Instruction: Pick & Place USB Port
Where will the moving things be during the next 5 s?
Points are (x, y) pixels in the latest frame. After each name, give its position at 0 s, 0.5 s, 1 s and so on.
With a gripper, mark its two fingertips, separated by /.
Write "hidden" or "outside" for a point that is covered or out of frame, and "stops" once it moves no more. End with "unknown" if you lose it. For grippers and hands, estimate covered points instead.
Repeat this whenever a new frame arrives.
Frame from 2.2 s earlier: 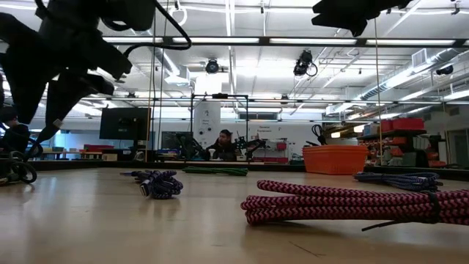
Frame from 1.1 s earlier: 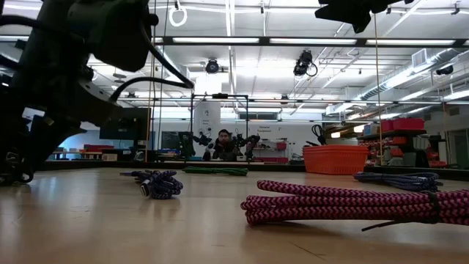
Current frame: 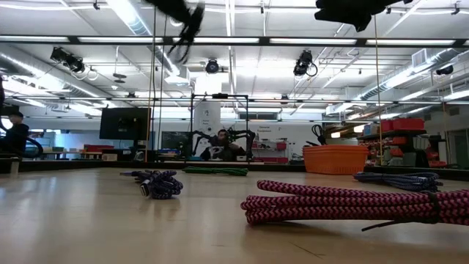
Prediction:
black USB cable: (187, 33) hidden hidden hidden hidden (292, 1) (308, 4) (317, 22) (336, 52) (342, 89) (337, 111)
robot's left gripper: (199, 32)/(198, 32) outside outside outside outside outside outside outside outside outside outside
robot's right gripper: (317, 6)/(316, 17) outside outside outside outside (300, 2)/(300, 2) (316, 10)/(316, 10) (339, 33)/(339, 33) (367, 62)/(367, 62) (370, 100)/(370, 100) (358, 115)/(358, 115)

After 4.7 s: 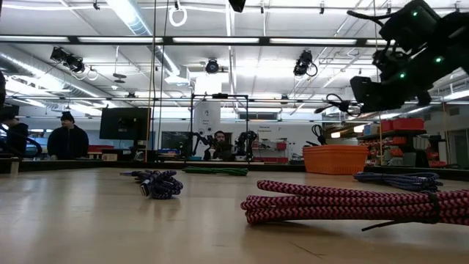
black USB cable: (340, 106) (334, 115) (331, 138) (331, 143) hidden hidden hidden hidden hidden hidden hidden
robot's left gripper: outside outside outside outside outside outside (269, 26)/(269, 22) (267, 30)/(267, 26) (264, 34)/(263, 31) stops
robot's right gripper: (361, 110)/(361, 110) (357, 120)/(357, 120) (353, 140)/(353, 140) (354, 146)/(356, 146) (343, 137)/(348, 137) (328, 132)/(336, 134) (304, 107)/(305, 114) (329, 100)/(326, 109) (366, 97)/(365, 101) (395, 147)/(396, 150) (391, 169)/(393, 171)

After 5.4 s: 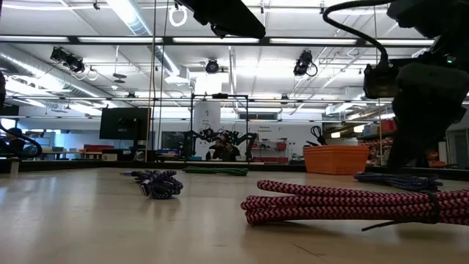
blue braided cable: (398, 181) (398, 181) (398, 181) (395, 181) (391, 180) (387, 180) (382, 180) (377, 180) (363, 167) (345, 136) (314, 33)
robot's left gripper: (264, 34)/(263, 31) (264, 34)/(263, 31) (263, 35)/(262, 32) (262, 36)/(261, 33) (262, 36)/(261, 33) (261, 37)/(260, 34) (260, 39)/(259, 35) (260, 40)/(259, 36) (260, 40)/(259, 36) (264, 35)/(263, 31) (282, 15)/(283, 10)
robot's right gripper: (388, 167)/(390, 169) (382, 164)/(384, 166) (400, 171)/(401, 173) (394, 183)/(396, 185) (388, 185)/(388, 185) (383, 162)/(383, 163) (386, 168)/(388, 171) (383, 179)/(386, 184) (380, 193)/(381, 193) (352, 142)/(352, 142) (320, 30)/(320, 30)

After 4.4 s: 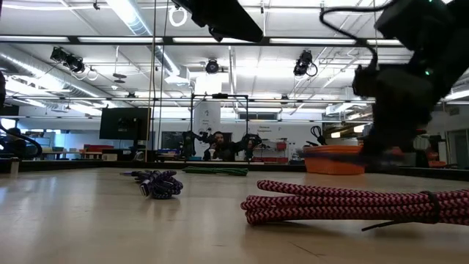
blue braided cable: (352, 157) (320, 54) (310, 6) (312, 2) (309, 1) (303, 1) (297, 1) (292, 4) (293, 6) (297, 7) (303, 4)
robot's left gripper: (261, 38)/(260, 35) (278, 21)/(279, 16) outside outside outside outside outside outside outside outside outside
robot's right gripper: (360, 159)/(360, 159) (325, 48)/(325, 48) (316, 11)/(316, 11) outside outside outside outside outside (293, 7)/(293, 7) (293, 7)/(293, 7) (302, 3)/(302, 3)

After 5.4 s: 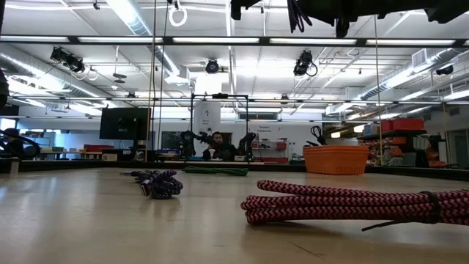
blue braided cable: (296, 7) (276, 18) (256, 29) (240, 38) hidden hidden hidden hidden hidden (2, 54) (2, 54)
robot's left gripper: outside outside outside (233, 19)/(233, 19) outside outside outside outside outside outside (16, 38)/(16, 10)
robot's right gripper: (294, 7)/(294, 7) (290, 2)/(290, 2) (294, 5)/(294, 7) (315, 21)/(317, 24) (317, 28)/(319, 31) (316, 34)/(319, 37) (316, 38)/(318, 41) (316, 40)/(318, 43) (316, 40)/(319, 43) (317, 42)/(319, 45) (291, 58)/(293, 61)

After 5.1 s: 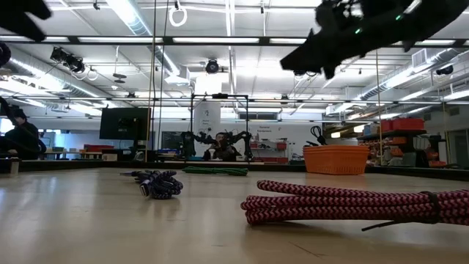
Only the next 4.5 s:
green braided cable: (215, 171) (215, 171) (215, 171) (215, 171) (213, 147) (209, 117) (205, 87) hidden hidden hidden
robot's left gripper: (38, 36)/(42, 14) (103, 25)/(109, 15) (116, 27)/(123, 21) (118, 25)/(125, 18) (119, 25)/(126, 19) (123, 23)/(131, 16) (143, 32)/(154, 27) (167, 34)/(182, 30) (200, 15)/(214, 9) outside
robot's right gripper: (281, 64)/(283, 67) (235, 104)/(239, 107) (222, 152)/(230, 154) (228, 163)/(237, 164) (235, 174)/(243, 174) (236, 173)/(236, 173) (226, 95)/(226, 96) (253, 23)/(253, 24) (258, 14)/(258, 15) outside

